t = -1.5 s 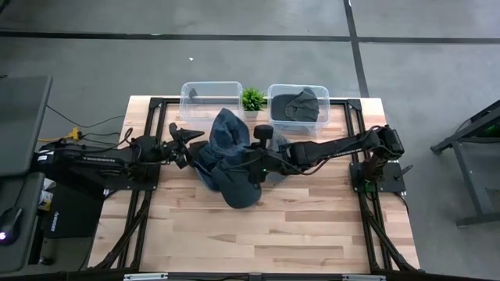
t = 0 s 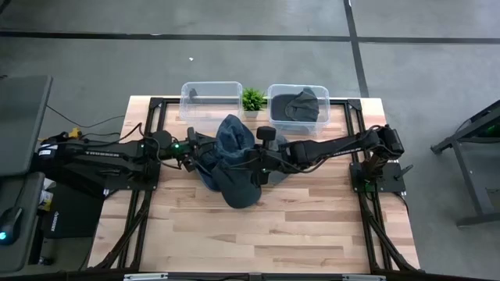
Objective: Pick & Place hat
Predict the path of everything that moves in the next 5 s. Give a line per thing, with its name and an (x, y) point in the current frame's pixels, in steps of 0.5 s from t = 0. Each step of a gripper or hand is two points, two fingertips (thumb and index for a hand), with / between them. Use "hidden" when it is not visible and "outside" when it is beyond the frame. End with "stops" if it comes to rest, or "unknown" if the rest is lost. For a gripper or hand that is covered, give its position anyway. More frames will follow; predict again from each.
blue baseball cap: (234, 139) (232, 139) (231, 140) (229, 139) (227, 138) (226, 137) (225, 137) (224, 136) (224, 120) (220, 105) (209, 95)
robot's left gripper: (218, 141)/(217, 147) (229, 144)/(226, 150) (232, 143)/(229, 150) (231, 144)/(227, 151) (230, 145)/(227, 152) (230, 145)/(227, 152) (228, 145)/(228, 146) (228, 141)/(228, 142) (230, 124)/(230, 124) (227, 109)/(227, 109) (212, 95)/(212, 95)
robot's right gripper: (248, 151)/(248, 151) (247, 151)/(247, 151) (247, 152)/(247, 151) (241, 153)/(241, 153) (242, 149)/(242, 149) (240, 151)/(240, 151) (240, 151)/(240, 150) (245, 149)/(247, 138) (258, 148)/(262, 135) (258, 133)/(262, 121) (260, 126)/(263, 114)

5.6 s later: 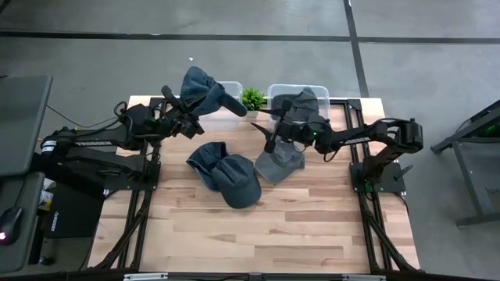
blue baseball cap: (208, 93) (212, 93) (217, 95) (219, 98) (220, 101) (220, 95) (222, 88) (224, 86) (221, 83) (218, 81) (213, 82)
robot's left gripper: (210, 95)/(210, 96) (214, 94)/(215, 94) (219, 97)/(219, 98) (220, 98)/(220, 99) (219, 97)/(222, 100) (217, 93)/(223, 102) (204, 82)/(215, 95) (188, 94)/(198, 108) (174, 103)/(183, 117) (176, 108)/(184, 118) (164, 99)/(173, 100)
robot's right gripper: (251, 123)/(256, 111) (247, 125)/(251, 111) (243, 121)/(247, 107) (243, 118)/(244, 112) (243, 115)/(243, 115) (245, 107)/(246, 107) (249, 98)/(249, 98) (251, 96)/(251, 96) (247, 88)/(247, 88) (240, 85)/(240, 85) (235, 86)/(235, 86)

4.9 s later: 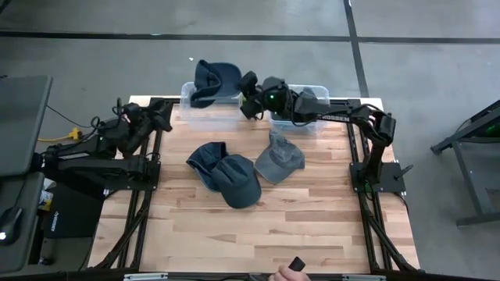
blue baseball cap: (214, 82) (209, 84) (210, 90) (211, 94) (212, 98) (211, 100) (212, 107) (213, 112) stops
human hand: (291, 270)/(280, 268) (286, 271)/(275, 269) (280, 254)/(270, 252) (277, 249)/(266, 247) (275, 245)/(264, 243) (278, 243)/(267, 241) (282, 241)/(273, 238) (283, 250)/(274, 247) (281, 264)/(272, 261) (286, 272)/(277, 269) outside
robot's left gripper: (164, 99)/(173, 101) (167, 94)/(175, 93) (173, 91)/(180, 89) (173, 91)/(180, 89) (173, 91)/(180, 89) (173, 91)/(180, 89) (173, 91)/(180, 89) (176, 93)/(183, 92) (182, 96)/(189, 98) (181, 99)/(188, 101) (189, 109)/(194, 113)
robot's right gripper: (236, 85)/(236, 85) (232, 85)/(231, 84) (231, 88)/(231, 88) (230, 90)/(230, 90) (230, 94)/(229, 93) (230, 93)/(229, 90) (234, 92)/(232, 85) (233, 93)/(231, 86) (230, 97)/(228, 90) (231, 94)/(231, 86) (239, 114)/(239, 105)

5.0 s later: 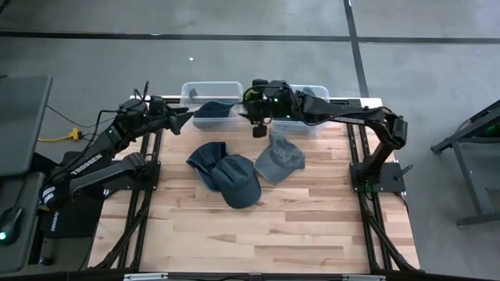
robot's left gripper: (189, 109)/(194, 113) (193, 122)/(196, 127) (193, 131)/(195, 137) stops
robot's right gripper: (239, 114)/(239, 105) (251, 152)/(249, 143) (264, 193)/(261, 184) (268, 202)/(266, 194) (261, 208)/(258, 199) (255, 206)/(251, 198) (255, 208)/(251, 200) (252, 204)/(249, 196) (251, 197)/(248, 189) (250, 194)/(250, 191) (248, 190)/(248, 190)

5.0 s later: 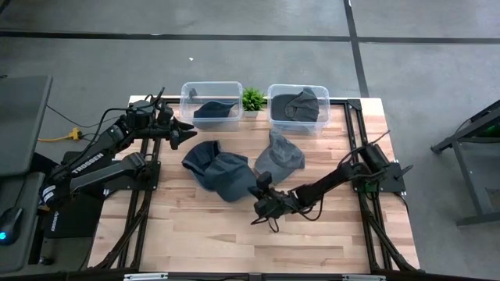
blue baseball cap: (231, 176) (233, 173) (232, 161) (235, 149) (237, 150) (239, 152) (240, 153) (243, 152) (243, 149) (238, 145) (238, 140)
robot's left gripper: (194, 127)/(197, 133) (194, 127)/(197, 133) (194, 127)/(197, 133) (194, 133)/(196, 141) (198, 136)/(194, 146) (208, 141)/(203, 153) (218, 145)/(213, 157) (217, 144)/(210, 161) (218, 141)/(210, 158) (224, 140)/(216, 157) (226, 127)/(222, 146)
robot's right gripper: (248, 190)/(248, 190) (250, 181)/(250, 181) (254, 169)/(254, 169) (265, 157)/(265, 157) (278, 154)/(278, 154) (282, 146)/(282, 146) (281, 147)/(281, 147) (290, 141)/(290, 141) (286, 141)/(286, 141) (277, 140)/(277, 140) (276, 141)/(276, 141)

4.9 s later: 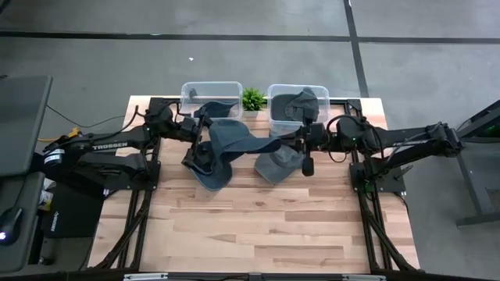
blue baseball cap: (238, 140) (238, 140) (242, 142) (247, 148) (246, 147) (245, 145) (245, 144) (248, 141) (241, 139) (234, 136) (232, 118)
robot's left gripper: (226, 130)/(222, 149) (225, 123)/(221, 143) (226, 121)/(225, 141) (227, 123)/(224, 144) (235, 129)/(230, 150) (238, 128)/(232, 149) (238, 128)/(233, 145) (237, 131)/(237, 131) (237, 131)/(237, 132) (237, 127)/(237, 127) (229, 106)/(229, 106)
robot's right gripper: (276, 140)/(276, 140) (273, 142)/(273, 142) (276, 142)/(276, 142) (284, 144)/(284, 144) (283, 135)/(283, 135) (280, 134)/(280, 134) (280, 133)/(280, 133) (280, 132)/(280, 132) (281, 128)/(281, 125) (293, 116)/(297, 106) (301, 125)/(305, 115)

